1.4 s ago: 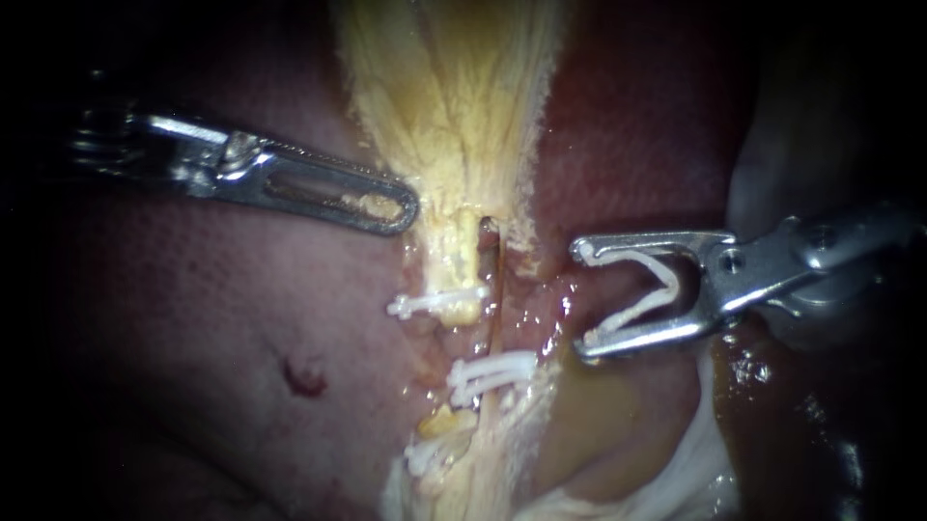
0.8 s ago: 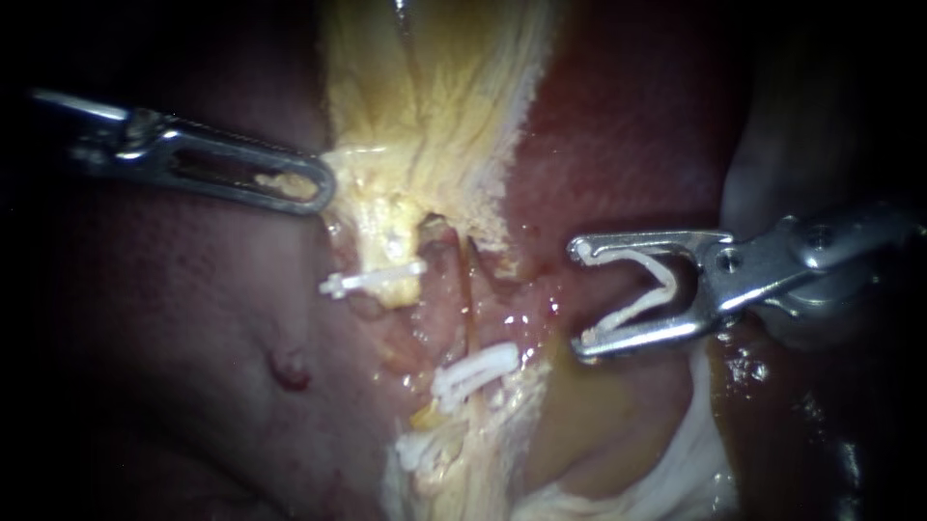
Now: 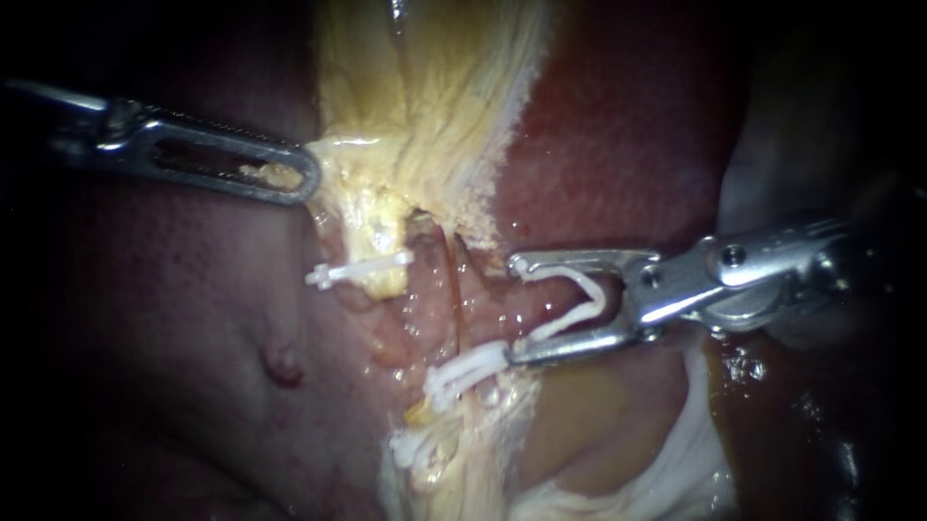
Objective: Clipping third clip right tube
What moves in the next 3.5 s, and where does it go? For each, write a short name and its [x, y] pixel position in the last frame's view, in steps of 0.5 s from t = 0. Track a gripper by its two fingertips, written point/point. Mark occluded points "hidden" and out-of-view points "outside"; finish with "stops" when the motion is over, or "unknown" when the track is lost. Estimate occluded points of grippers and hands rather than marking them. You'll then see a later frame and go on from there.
white surgical clip: [561, 307] [521, 294] [482, 294] [473, 307] [469, 316] [471, 316] [471, 300] [471, 291]
thin reddish tube: [456, 294] [456, 294] [456, 292] [457, 294] [460, 295] [466, 295] [475, 293] [479, 291]
right gripper: [510, 263]/[508, 357] [477, 256]/[474, 337] [436, 260]/[433, 336] [421, 277]/[426, 350] [412, 289]/[422, 358] [411, 294]/[424, 356] [410, 291]/[418, 326] [410, 289]/[414, 308]

